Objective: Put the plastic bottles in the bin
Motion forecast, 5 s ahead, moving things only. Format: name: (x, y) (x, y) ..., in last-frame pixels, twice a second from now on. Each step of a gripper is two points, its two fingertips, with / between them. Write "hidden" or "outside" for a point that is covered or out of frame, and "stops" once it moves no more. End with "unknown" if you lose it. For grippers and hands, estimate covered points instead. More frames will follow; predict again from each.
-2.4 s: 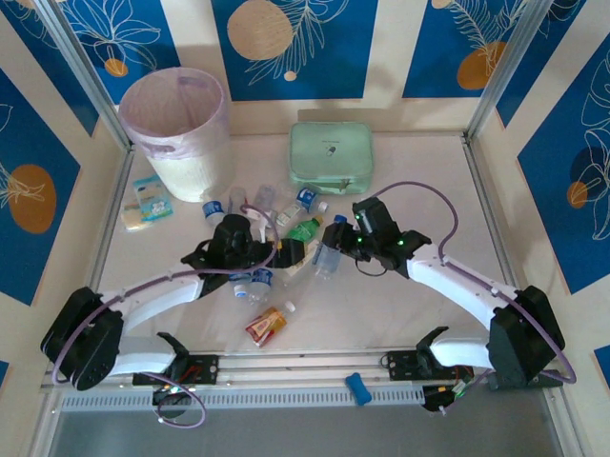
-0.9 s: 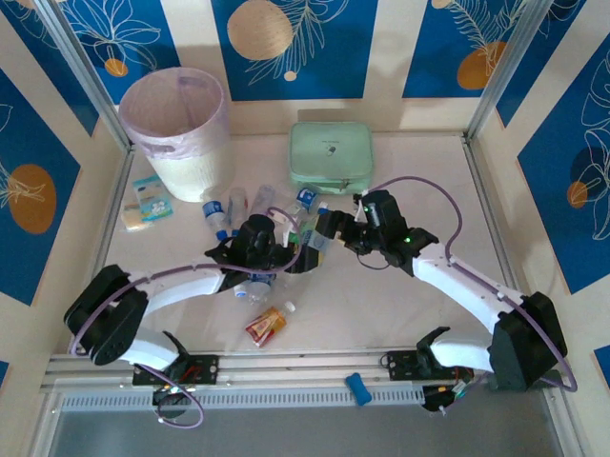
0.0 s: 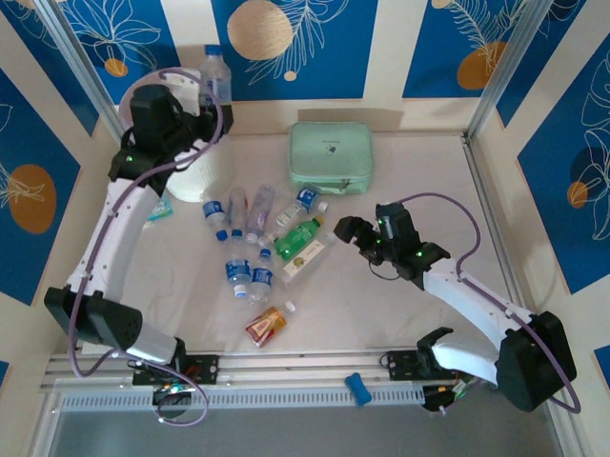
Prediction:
clear bottle with blue cap: (216, 88) (173, 82) (176, 100) hidden hidden hidden hidden hidden hidden hidden hidden
clear bottle with cream label: (304, 259) (304, 259) (304, 259) (304, 259) (304, 259) (304, 259) (303, 259) (302, 259) (307, 255) (315, 246) (315, 239)
robot's left gripper: (209, 105)/(228, 108) (162, 96)/(181, 95) (168, 120)/(189, 117) (159, 111)/(193, 105) (206, 129)/(239, 129) (242, 194)/(270, 195) (245, 232)/(271, 229) (244, 233)/(271, 229) (246, 234)/(273, 231) (272, 245)/(294, 244) (293, 253)/(311, 252)
robot's right gripper: (339, 229)/(359, 243) (336, 232)/(357, 246) (339, 237)/(361, 251) (340, 237)/(361, 251) (327, 245)/(349, 257) (308, 242)/(329, 256) (305, 244)/(323, 260) (307, 244)/(321, 258) (311, 243)/(325, 256) (319, 228)/(333, 239) (317, 224)/(331, 232)

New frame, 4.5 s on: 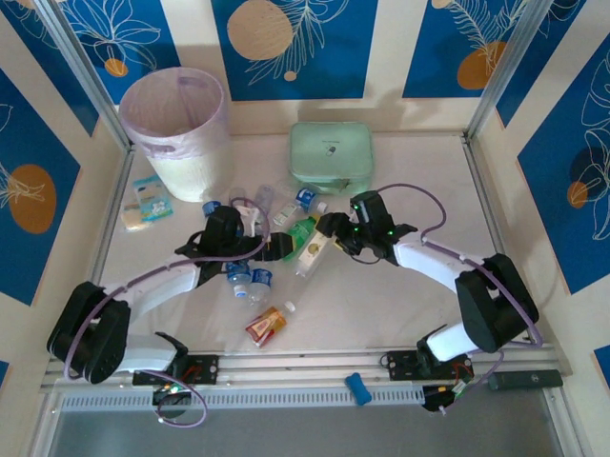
clear bottle with cream label: (315, 246) (315, 239) (315, 240) (301, 210) (286, 181) (252, 142) (187, 89) (174, 89) hidden hidden hidden
robot's left gripper: (272, 245)/(294, 244) (293, 253)/(311, 252) (309, 252)/(320, 251) (312, 250)/(321, 249) (297, 225)/(307, 224) (251, 146)/(263, 145) (178, 92)/(193, 88) (167, 107)/(184, 103) (159, 111)/(192, 104) (173, 116)/(207, 111) (211, 203)/(244, 201)
robot's right gripper: (319, 228)/(333, 239) (317, 224)/(330, 232) (315, 224)/(328, 231) (314, 219)/(332, 230) (341, 208)/(361, 222) (341, 216)/(362, 231) (339, 224)/(360, 238) (340, 224)/(361, 238) (338, 226)/(360, 239) (333, 231)/(356, 244) (320, 233)/(344, 245)

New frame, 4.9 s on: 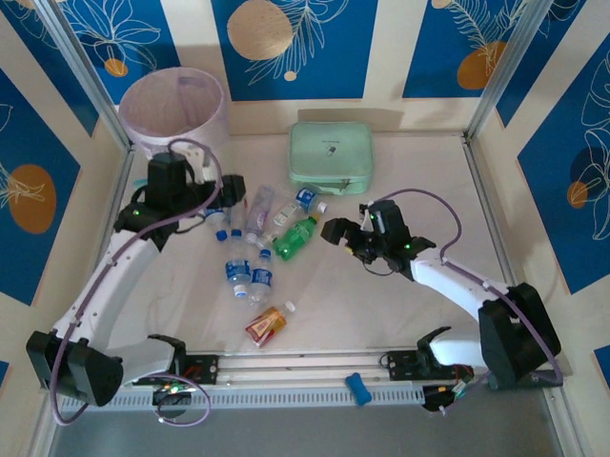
blue-label bottle with white cap: (237, 267) (237, 267) (238, 267) (240, 267) (238, 265) (233, 261) (227, 233) (215, 164) (177, 110) hidden hidden
robot's left gripper: (206, 183)/(239, 181) (210, 256)/(242, 251) (219, 261)/(249, 256) (224, 262)/(251, 259) (226, 262)/(246, 260) (223, 259)/(241, 257) (216, 226)/(234, 225) (205, 149)/(226, 152) (160, 95)/(182, 96) (158, 71)/(179, 71) (165, 85)/(185, 85)
robot's right gripper: (324, 233)/(347, 246) (312, 232)/(335, 244) (309, 233)/(333, 245) (309, 233)/(333, 245) (309, 233)/(333, 245) (309, 233)/(333, 246) (308, 231)/(332, 243) (310, 231)/(334, 243) (321, 231)/(345, 244) (335, 234)/(360, 246) (348, 234)/(372, 248)

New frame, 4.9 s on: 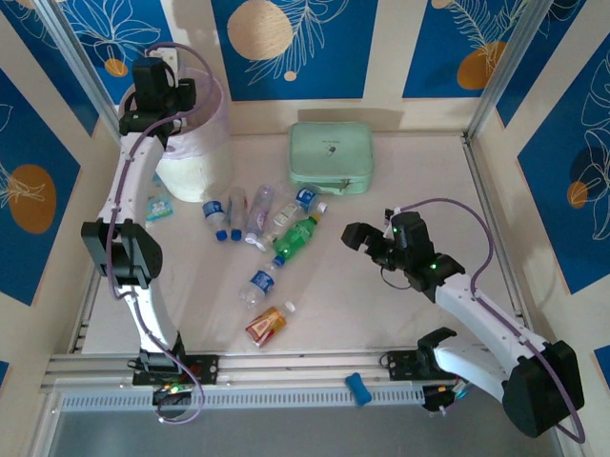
blue-label bottle with blue cap: (260, 284) (260, 284) (260, 284) (260, 284) (260, 284) (261, 284) (261, 283) (259, 279) (250, 251) (231, 187) (211, 133)
robot's left gripper: (166, 84)/(185, 85) (156, 86)/(194, 86) (166, 99)/(202, 95) (221, 187)/(251, 187) (237, 251)/(264, 254) (244, 272)/(269, 278) (251, 281)/(274, 290) (252, 281)/(266, 287) (248, 264)/(261, 270) (244, 200)/(258, 205) (204, 120)/(219, 122)
robot's right gripper: (347, 233)/(371, 247) (348, 234)/(373, 248) (342, 234)/(366, 249) (327, 238)/(351, 251) (318, 237)/(344, 250) (315, 235)/(340, 248) (315, 236)/(341, 248) (315, 236)/(341, 249) (315, 236)/(341, 248) (316, 236)/(341, 249) (322, 229)/(346, 242)

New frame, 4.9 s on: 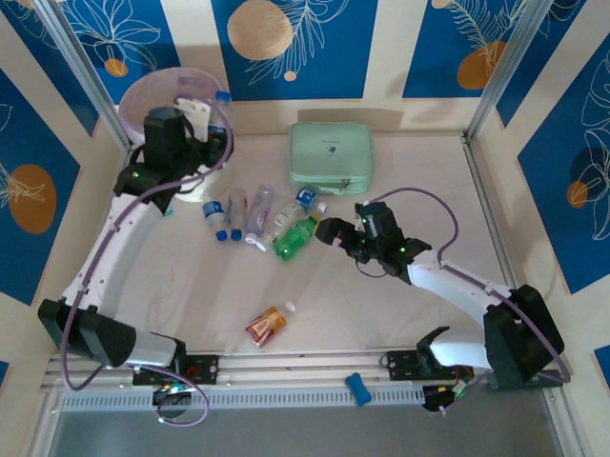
blue-label bottle with blue cap: (216, 136) (189, 121) (162, 107) hidden hidden hidden hidden hidden hidden hidden hidden
orange-label bottle: (268, 325) (268, 325) (268, 325) (268, 325) (268, 325) (268, 325) (268, 325) (268, 325) (269, 325) (275, 313) (273, 268)
robot's left gripper: (214, 135)/(229, 137) (161, 98)/(176, 98) (151, 106)/(165, 104) (140, 104)/(175, 98) (170, 114)/(206, 112) (232, 213)/(261, 216) (253, 275)/(282, 287) (254, 308)/(279, 329) (256, 317)/(276, 336) (261, 319)/(274, 332) (272, 271)/(287, 280)
robot's right gripper: (320, 231)/(344, 243) (327, 235)/(351, 247) (333, 234)/(357, 248) (336, 234)/(360, 247) (333, 235)/(357, 249) (329, 242)/(354, 255) (326, 235)/(350, 250) stops

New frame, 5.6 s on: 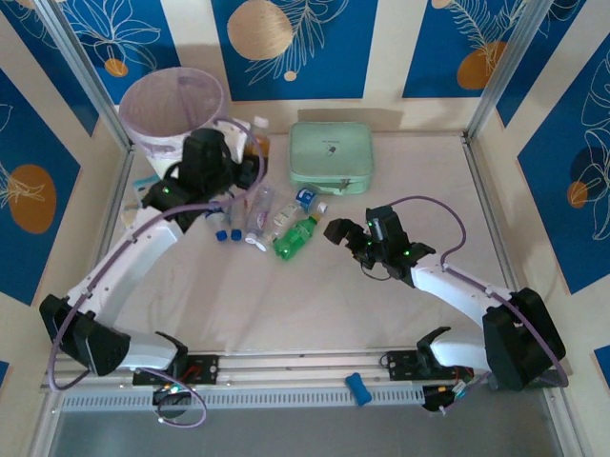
orange-label bottle: (254, 154) (227, 145) (200, 137) (178, 130) stops
robot's left gripper: (245, 153)/(262, 158) (181, 105)/(199, 108) (161, 107)/(179, 108) (152, 107)/(189, 107) (199, 151)/(233, 152) (215, 226)/(243, 222) (215, 239)/(242, 234) (218, 238)/(245, 233) (254, 245)/(276, 244) (284, 245)/(303, 246) (293, 246)/(308, 245)
robot's right gripper: (330, 232)/(352, 248) (338, 231)/(362, 249) (350, 232)/(373, 250) (355, 234)/(378, 253) (327, 229)/(350, 245) (302, 221)/(320, 234) (295, 223)/(312, 237) (298, 229)/(311, 240) (297, 216)/(311, 225) (297, 216)/(311, 224) (296, 221)/(309, 228)

